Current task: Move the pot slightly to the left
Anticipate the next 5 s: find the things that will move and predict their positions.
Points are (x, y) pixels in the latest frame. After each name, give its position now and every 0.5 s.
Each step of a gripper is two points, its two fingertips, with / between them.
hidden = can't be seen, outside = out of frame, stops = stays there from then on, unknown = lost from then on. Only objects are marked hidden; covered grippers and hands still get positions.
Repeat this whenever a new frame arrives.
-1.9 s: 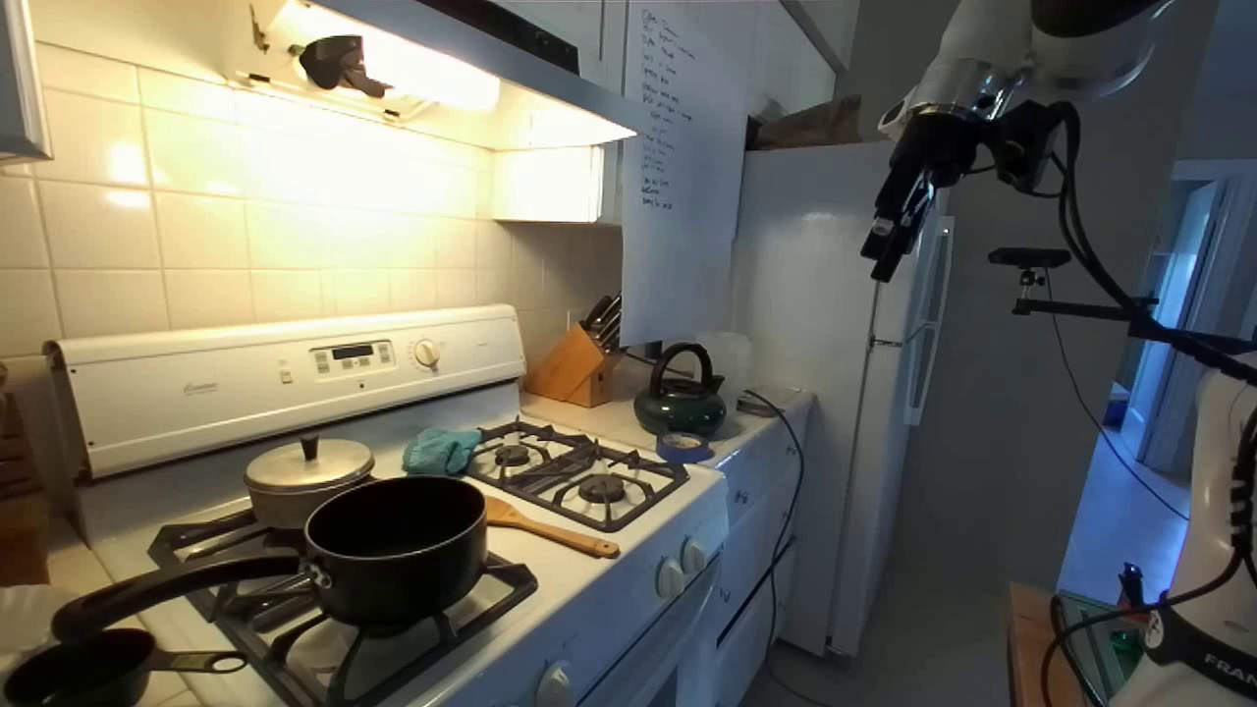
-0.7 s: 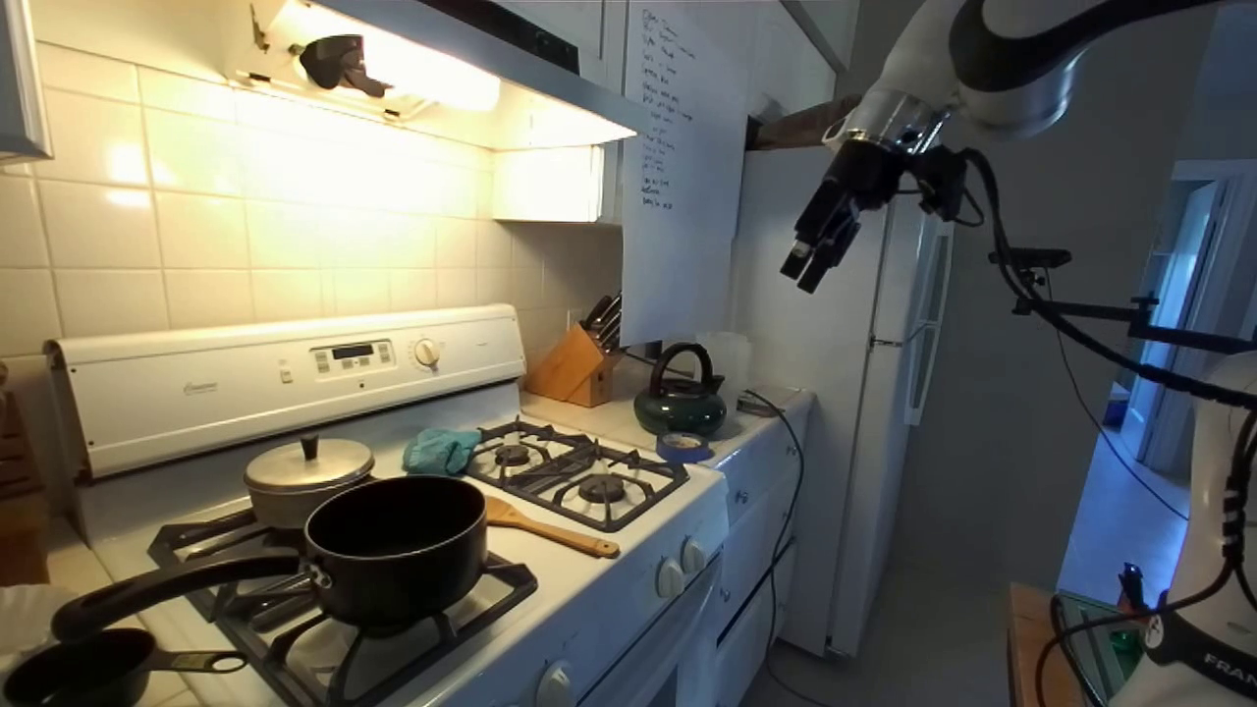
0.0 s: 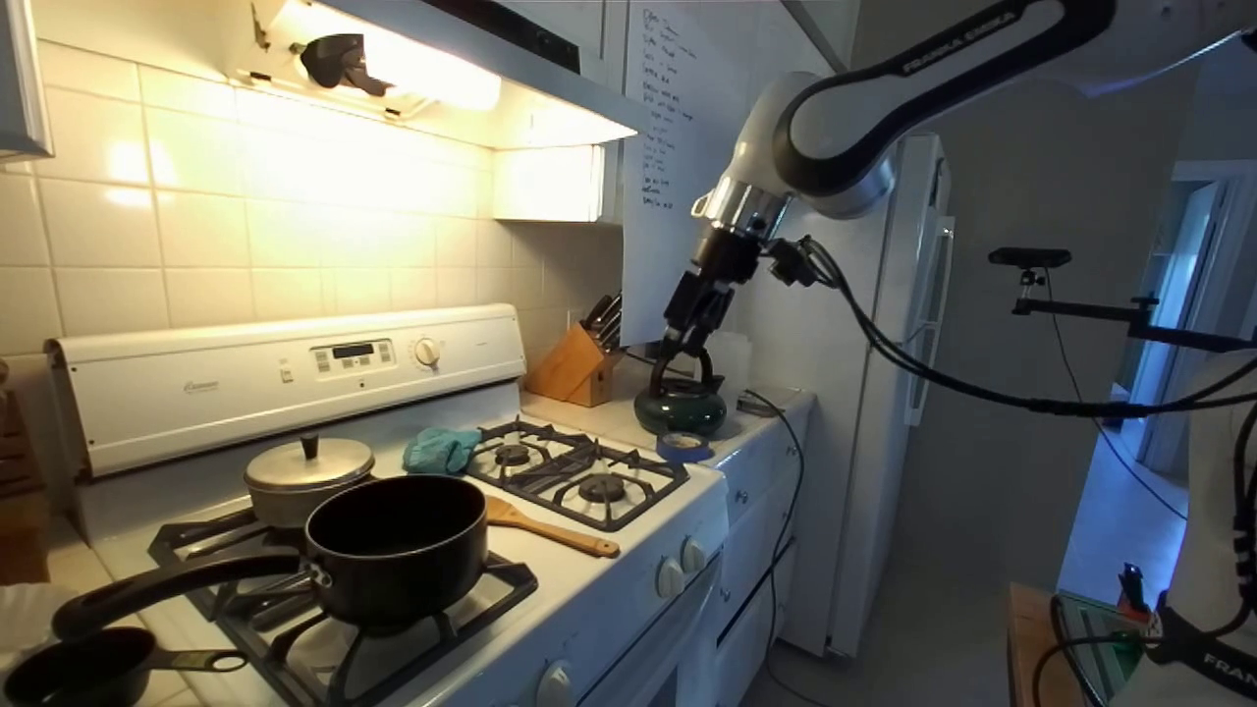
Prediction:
gripper: (689, 354)/(665, 356) (638, 382)/(610, 387) (633, 380)/(604, 385) (565, 376)/(534, 386) (500, 400)/(471, 418) (470, 407)/(436, 426) (464, 407)/(430, 427) (442, 435)/(410, 459) (417, 448)/(387, 475) (412, 463)/(385, 488) (398, 470)/(379, 487)

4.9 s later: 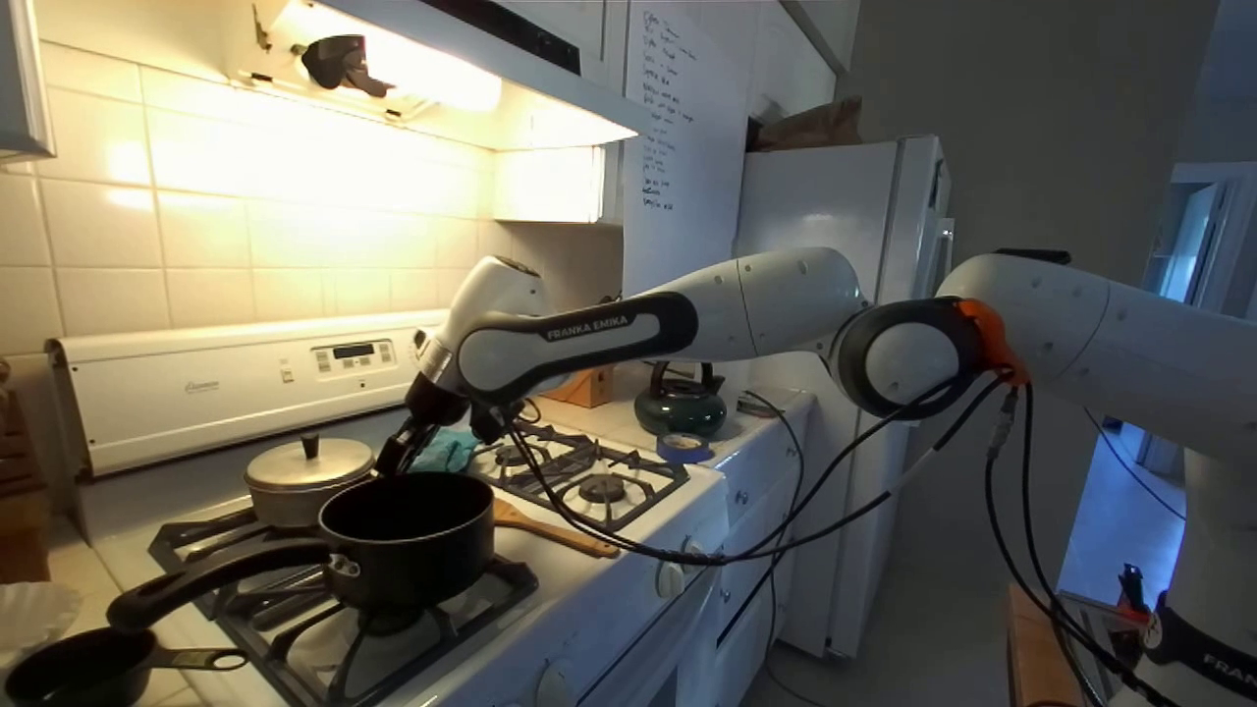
gripper: (400, 471)/(382, 487) (398, 457)/(367, 482) (406, 458)/(369, 480) (415, 470)/(378, 490) (403, 474)/(383, 483) (386, 471)/(364, 480) (382, 452)/(337, 469) (406, 445)/(361, 459) (400, 465)/(377, 470) (398, 465)/(398, 465) (402, 465)/(401, 465)

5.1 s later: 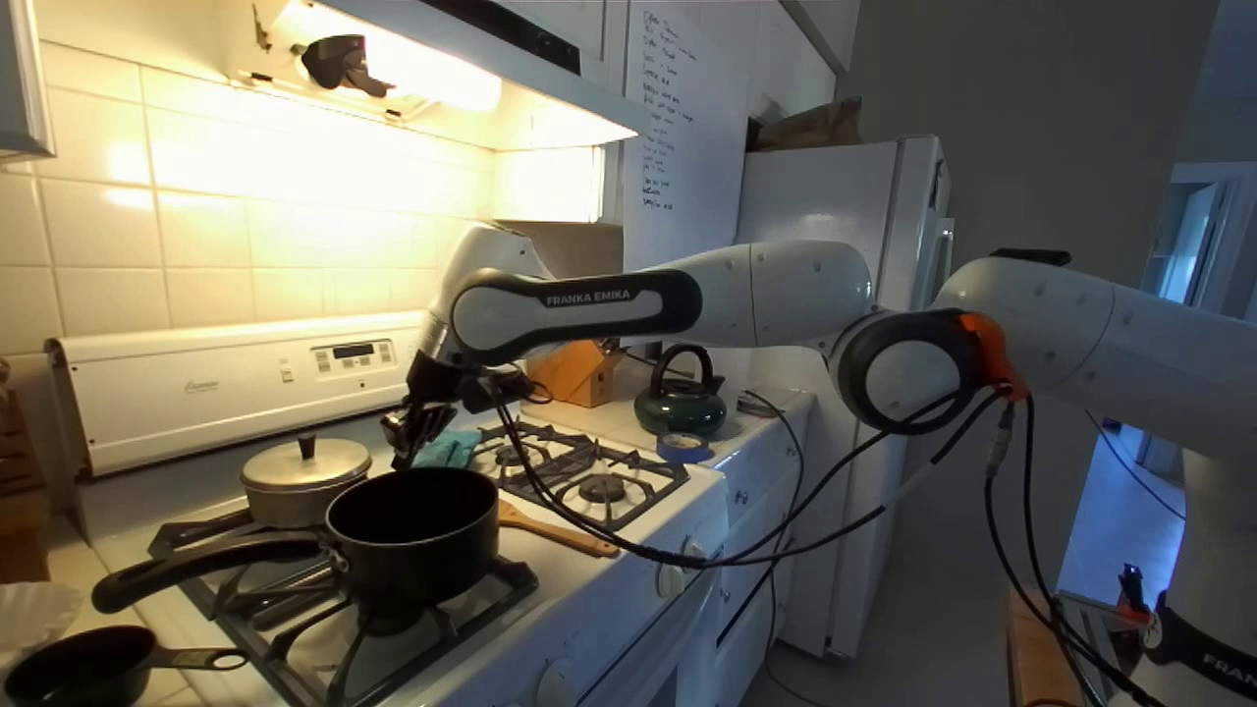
gripper: (403, 467)/(402, 467) (399, 467)/(390, 472) (404, 453)/(376, 471) (411, 455)/(374, 478) (411, 466)/(378, 486) (396, 479)/(381, 487) (390, 483)/(390, 483) (390, 479)/(389, 479) (383, 457)/(383, 457) (390, 460)/(390, 460) (404, 484)/(404, 484)

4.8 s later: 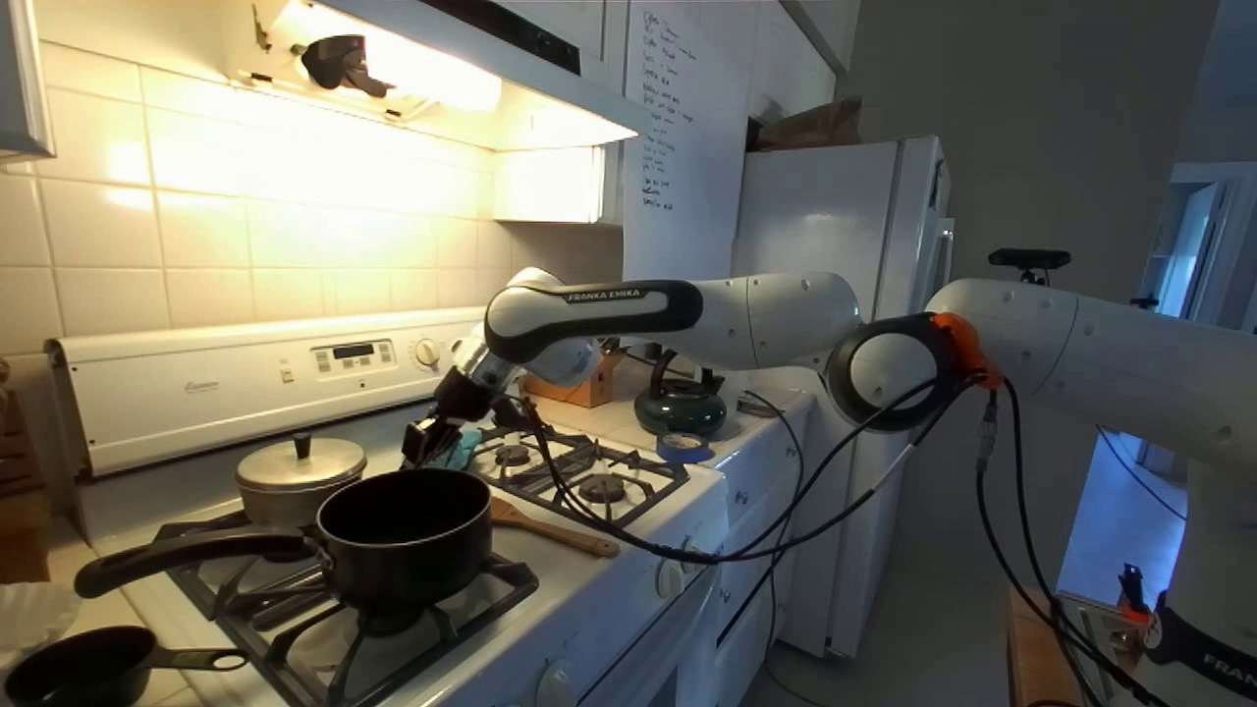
gripper: (403, 482)/(403, 482) (405, 480)/(404, 480) (412, 451)/(411, 451) (414, 442)/(414, 442) (420, 440)/(406, 441) (436, 441)/(401, 444) (440, 469)/(399, 470) (410, 472)/(371, 468) (395, 476)/(356, 466) (396, 487)/(356, 474) (392, 493)/(359, 481)

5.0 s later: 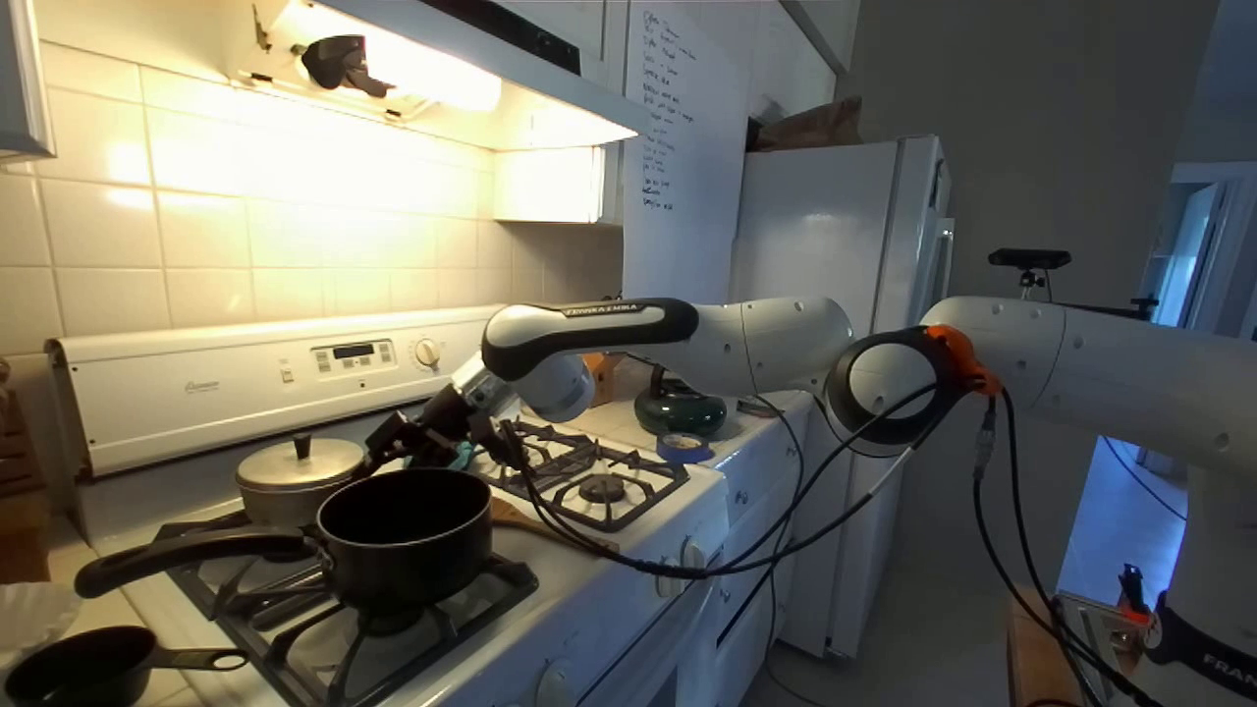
small silver pot with lid: (302, 485) (300, 484) (297, 483) (286, 450) (245, 458) (247, 493) stops
gripper: (392, 493)/(359, 481) (381, 493)/(369, 488) (379, 492)/(370, 488) (362, 462)/(352, 458) (334, 445)/(323, 441) (316, 432)/(304, 427) (363, 425)/(350, 422) (383, 435)/(369, 434) (368, 453)/(356, 453) (415, 423)/(376, 421) (427, 438)/(377, 443)

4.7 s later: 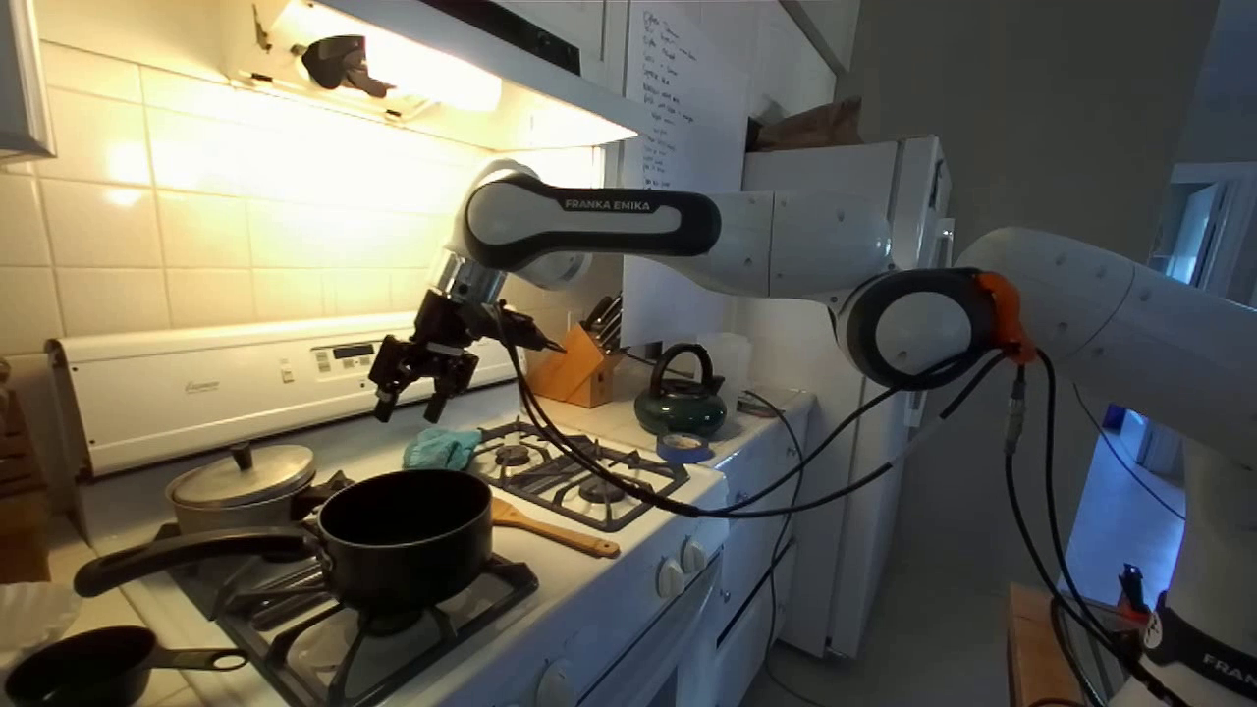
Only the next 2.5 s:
gripper: (430, 419)/(384, 419) (412, 459)/(364, 467) (354, 515)/(321, 538) (346, 516)/(315, 541) (303, 558)/(279, 600) (171, 687)/outside

